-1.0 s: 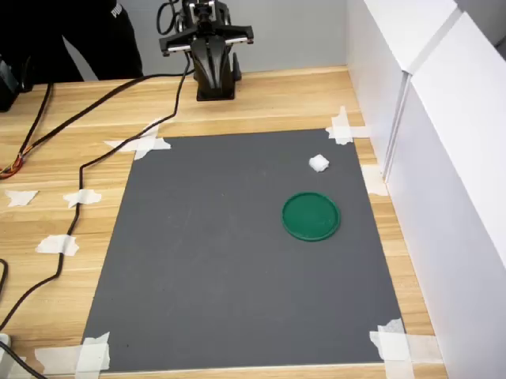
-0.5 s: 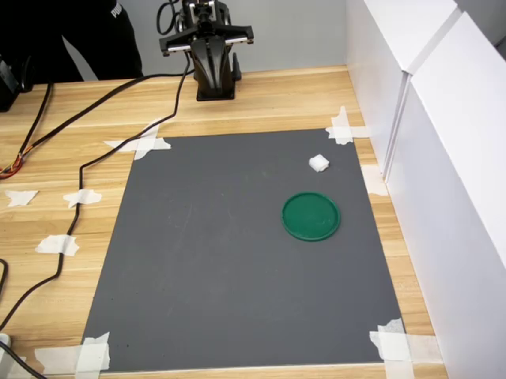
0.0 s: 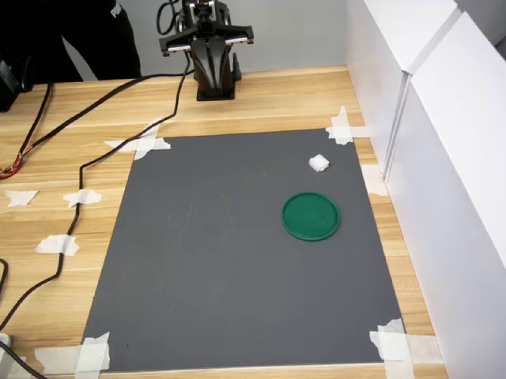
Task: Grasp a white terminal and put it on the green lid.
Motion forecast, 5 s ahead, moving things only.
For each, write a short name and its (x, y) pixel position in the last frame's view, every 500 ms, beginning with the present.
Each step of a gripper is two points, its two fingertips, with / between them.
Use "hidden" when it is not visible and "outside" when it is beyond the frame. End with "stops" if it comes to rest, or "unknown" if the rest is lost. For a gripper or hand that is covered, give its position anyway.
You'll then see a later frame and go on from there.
gripper: (218, 92)/(218, 92) (224, 89)/(224, 89) (258, 69)/(258, 69) (285, 69)/(284, 71) (290, 80)/(287, 107) (319, 86)/(312, 113) (324, 125)/(316, 155) (322, 140)/(314, 170) (324, 142)/(317, 172) (323, 146)/(317, 173) (320, 151)/(315, 172)

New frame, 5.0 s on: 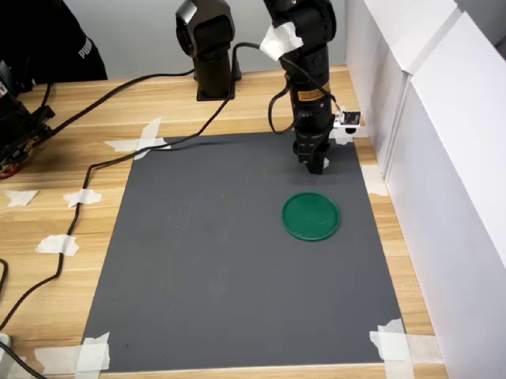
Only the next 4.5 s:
white terminal: (319, 163) (312, 152) (310, 172) (308, 191) (305, 210) stops
gripper: (320, 151)/(315, 172) (314, 144)/(309, 160) (319, 160)/(309, 178) (312, 199)/(304, 217) (308, 199)/(300, 218) (315, 181)/(299, 208) (261, 137)/(259, 138) (212, 70)/(212, 70) (198, 80)/(198, 80) (200, 80)/(200, 80)

